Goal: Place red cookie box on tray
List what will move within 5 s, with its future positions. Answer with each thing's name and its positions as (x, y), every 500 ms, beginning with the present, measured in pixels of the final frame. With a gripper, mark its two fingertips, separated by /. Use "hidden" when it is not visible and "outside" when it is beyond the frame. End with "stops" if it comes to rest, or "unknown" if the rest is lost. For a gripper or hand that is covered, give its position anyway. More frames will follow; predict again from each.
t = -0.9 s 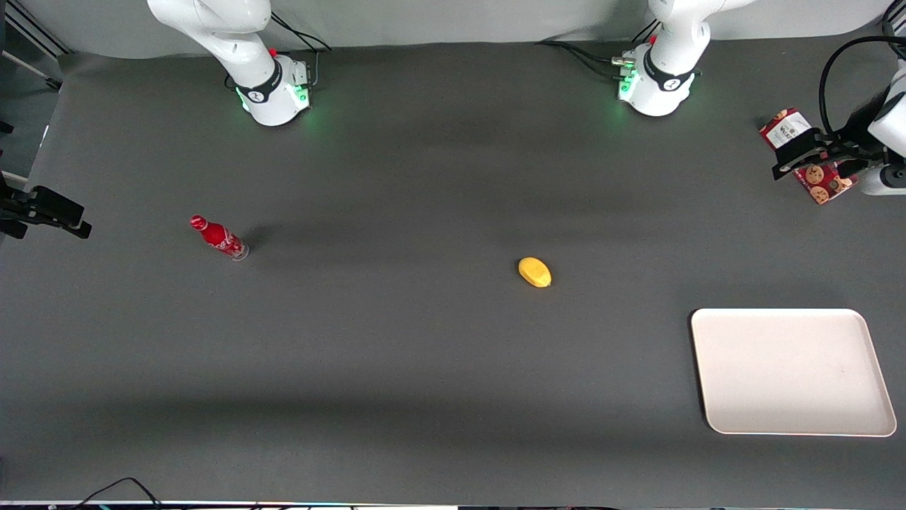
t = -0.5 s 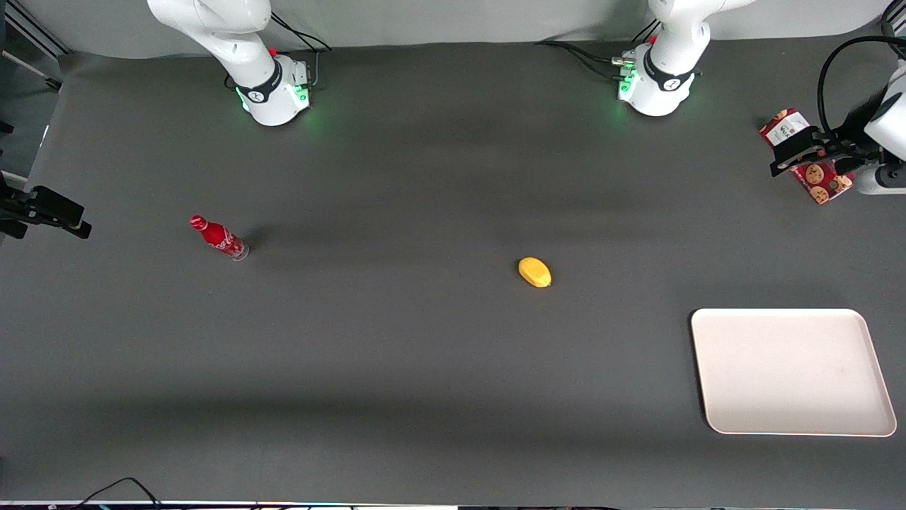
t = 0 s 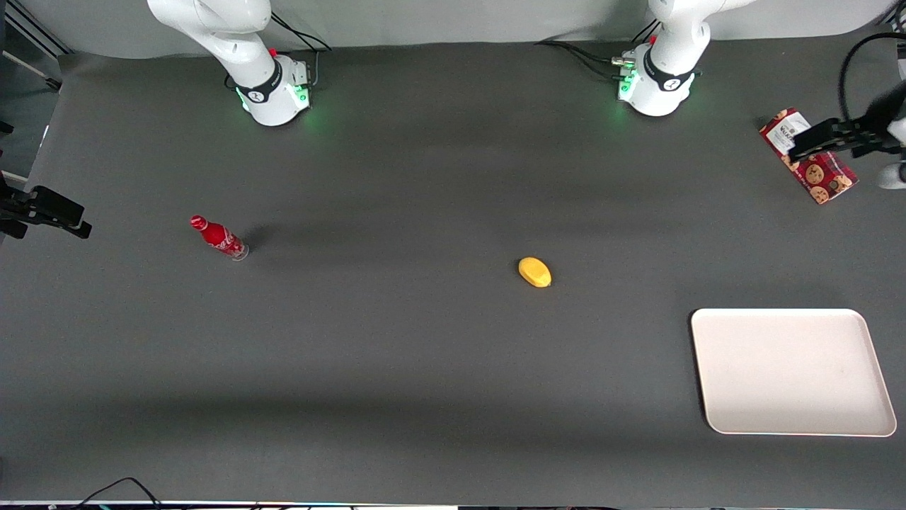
red cookie box: (808, 156) (808, 156) (808, 156) (808, 156) (808, 156) (808, 156) (808, 156) (809, 155) (823, 152) (861, 144) hidden
gripper: (792, 159)/(849, 154) (901, 133)/outside outside (898, 134)/outside (834, 150)/(863, 133) (809, 158)/(836, 141) (802, 161)/(830, 144) (799, 159)/(818, 149) (807, 155)/(812, 153) (870, 147)/(875, 144) outside

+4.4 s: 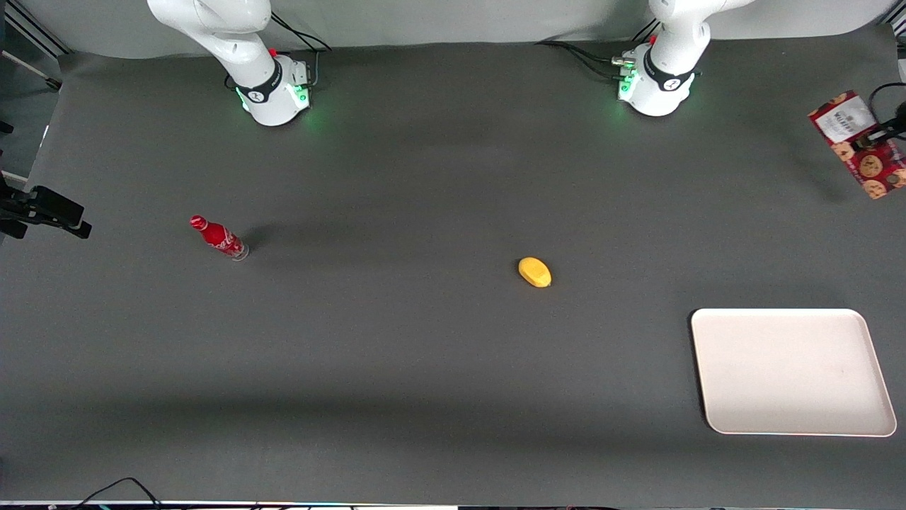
red cookie box: (861, 144) hidden hidden hidden (899, 340) (885, 366) (879, 374) stops
gripper: (854, 148)/(859, 146) outside outside outside (899, 346)/outside (874, 368)/(882, 369) (864, 371)/(876, 371) (863, 355)/outside outside outside (787, 156)/(843, 155)

